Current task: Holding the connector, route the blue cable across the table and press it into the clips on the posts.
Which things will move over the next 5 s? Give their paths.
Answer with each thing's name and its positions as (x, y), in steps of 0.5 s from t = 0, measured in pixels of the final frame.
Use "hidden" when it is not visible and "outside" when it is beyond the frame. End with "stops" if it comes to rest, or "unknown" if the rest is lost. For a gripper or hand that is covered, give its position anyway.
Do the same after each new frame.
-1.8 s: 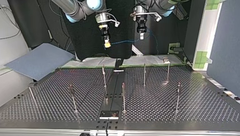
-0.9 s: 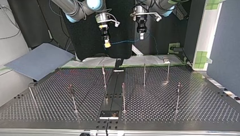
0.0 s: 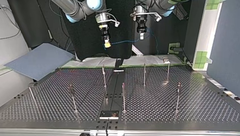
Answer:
blue cable with connector: (140, 38) (140, 38) (140, 38) (140, 38) (140, 38) (140, 38) (141, 37) (142, 36) (144, 39) (148, 46) (152, 49)
robot's left gripper: (142, 39) (142, 39) (142, 39) (142, 39) (141, 39) (141, 39) (148, 36) (147, 35) (149, 39) (156, 48) (165, 48)
robot's right gripper: (108, 45) (108, 45) (108, 45) (108, 45) (108, 45) (108, 45) (108, 42) (107, 39) (111, 45) (114, 52) (122, 55)

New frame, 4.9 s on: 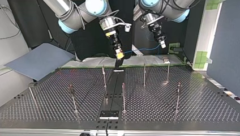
blue cable with connector: (151, 49) (156, 51) (160, 54) (162, 63) (167, 73) (170, 77) (172, 80) (173, 83) (173, 86) (173, 87) (172, 89)
robot's left gripper: (163, 47) (169, 52) (176, 53) (175, 64) (186, 78) (189, 81) (192, 84) (192, 90) (193, 94) (192, 92) (189, 89)
robot's right gripper: (120, 55) (127, 57) (131, 63) (133, 70) (135, 78) (138, 81) (141, 82) (141, 84) (140, 88) (137, 89) (136, 88)

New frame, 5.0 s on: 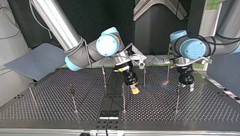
blue cable with connector: (172, 89) (171, 88) (171, 86) (170, 86) (170, 86) (170, 86) (170, 86) (170, 86) (171, 82) (168, 74) (163, 68)
robot's left gripper: (189, 89) (187, 81) (184, 75) (178, 77) (172, 84) (169, 91) (166, 93) (168, 92) (168, 86) (165, 78) (162, 70)
robot's right gripper: (136, 88) (136, 88) (134, 88) (134, 88) (134, 88) (134, 88) (134, 88) (134, 88) (135, 86) (133, 79) (130, 71)

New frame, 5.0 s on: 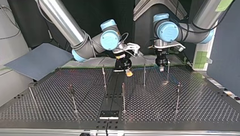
blue cable with connector: (163, 68) (160, 63) (159, 64) (158, 66) (158, 68) (159, 71) (159, 73) (158, 69) (157, 67) stops
robot's left gripper: (162, 70) (156, 60) (152, 61) (152, 67) (153, 71) (156, 77) (158, 78) (157, 73) (154, 66) (149, 67) (146, 61)
robot's right gripper: (130, 71) (127, 65) (125, 62) (122, 64) (119, 66) (115, 70) (115, 71) (116, 70) (115, 70) stops

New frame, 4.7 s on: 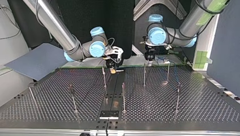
blue cable with connector: (157, 66) (157, 66) (156, 65) (156, 65) (156, 65) (156, 65) (156, 66) (154, 67) (150, 69) (146, 73) (143, 76)
robot's left gripper: (149, 63) (141, 62) (133, 64) (133, 70) (132, 74) (133, 74) (135, 74) (136, 74) (138, 76) (139, 82) (137, 88)
robot's right gripper: (114, 69) (113, 69) (112, 70) (112, 70) (112, 70) (112, 70) (111, 72) (108, 76) (101, 75) (94, 76) (87, 79)

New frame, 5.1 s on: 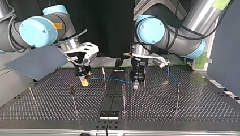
blue cable with connector: (143, 77) (143, 77) (141, 80) (139, 82) (138, 81) (137, 79) (136, 77) stops
robot's left gripper: (136, 88) (135, 88) (134, 94) (138, 100) (139, 97) (138, 89) (136, 82) (124, 81) (111, 78) (107, 81) (105, 89)
robot's right gripper: (88, 79) (89, 80) (85, 83) (82, 89) stops

